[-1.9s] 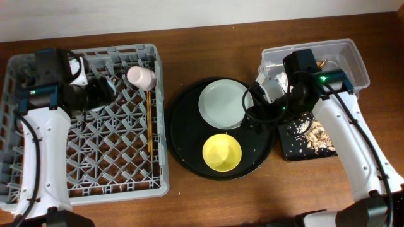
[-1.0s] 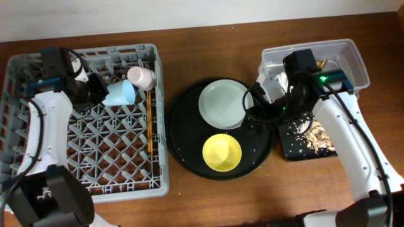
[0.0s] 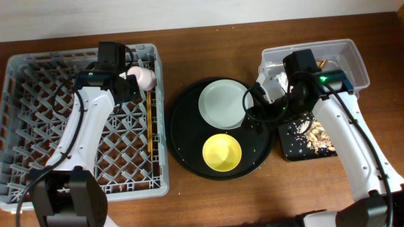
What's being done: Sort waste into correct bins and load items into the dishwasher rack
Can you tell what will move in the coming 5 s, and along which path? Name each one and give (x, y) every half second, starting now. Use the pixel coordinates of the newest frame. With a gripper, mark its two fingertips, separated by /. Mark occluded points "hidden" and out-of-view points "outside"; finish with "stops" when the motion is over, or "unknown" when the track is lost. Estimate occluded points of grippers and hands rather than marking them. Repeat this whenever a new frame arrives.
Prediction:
light blue cup: hidden (122, 94) (122, 94) (122, 94) (124, 94) (126, 95) hidden (136, 97) (140, 99) stops
robot's left gripper: (125, 93)/(126, 93) (112, 86)/(117, 85) (115, 83)/(115, 83) (132, 93)/(132, 93) (118, 83)/(118, 83) (124, 88)/(124, 88) (147, 98)/(147, 98) (114, 87)/(114, 87) (137, 88)/(137, 88) (131, 73)/(131, 73) (140, 92)/(140, 92)

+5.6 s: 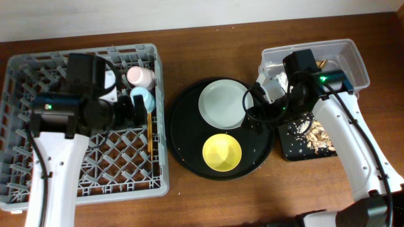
yellow bowl: (222, 153) (222, 153) (222, 153) (222, 153) (222, 153) (223, 152) (222, 153) (222, 152) (217, 116) (187, 114) (148, 125)
robot's left gripper: (111, 122)/(146, 113) (200, 132)/(231, 146) (237, 158)/(249, 166) (236, 163)/(239, 166) (232, 165)/(237, 168) (236, 160)/(241, 164) (235, 163)/(240, 166) (234, 165)/(237, 168) (239, 156)/(239, 156) (163, 101)/(163, 101) (142, 122)/(142, 122)
robot's right gripper: (243, 127)/(267, 118) (306, 94)/(334, 101) (341, 98)/(369, 113) stops

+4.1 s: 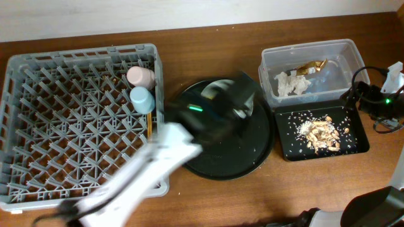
yellow bowl: (216, 106) (177, 117) (147, 123) (139, 127) (134, 130) (134, 130) (134, 130) hidden (134, 130) stops
pale grey plate: (226, 104) (226, 104) (226, 104) (226, 104) (226, 104) (226, 104) (229, 106) (204, 80) (118, 61) (92, 64) hidden
robot's left gripper: (238, 127)/(238, 127) (151, 106)/(151, 106) (141, 121)/(141, 121) (120, 143)/(120, 130) (112, 94)/(137, 89) (197, 91)/(225, 96) (203, 106)/(213, 107) (197, 75)/(197, 75) (66, 68)/(66, 68) (84, 67)/(84, 67) (78, 64)/(97, 66)

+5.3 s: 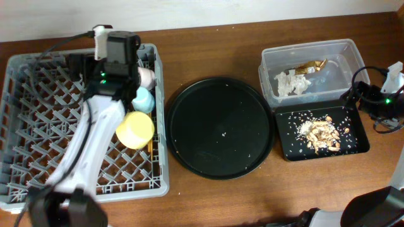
robot's left gripper: (66, 60)/(102, 56) (41, 82)/(69, 61) (49, 88)/(76, 66) (50, 88)/(76, 66) (49, 88)/(77, 66) (50, 88)/(77, 66) (49, 88)/(77, 66) (49, 88)/(77, 66) (51, 90)/(78, 68) (68, 111)/(106, 101) (99, 146)/(131, 142)
robot's right gripper: (341, 98)/(369, 113) (341, 98)/(369, 113) (336, 98)/(364, 111) (280, 121)/(317, 105) (318, 158)/(375, 141) (278, 131)/(317, 119) (284, 133)/(317, 132) stops

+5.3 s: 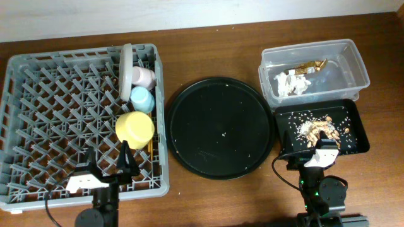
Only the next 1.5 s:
robot's left gripper: (92, 146)/(123, 141) (98, 150)/(132, 147) stops

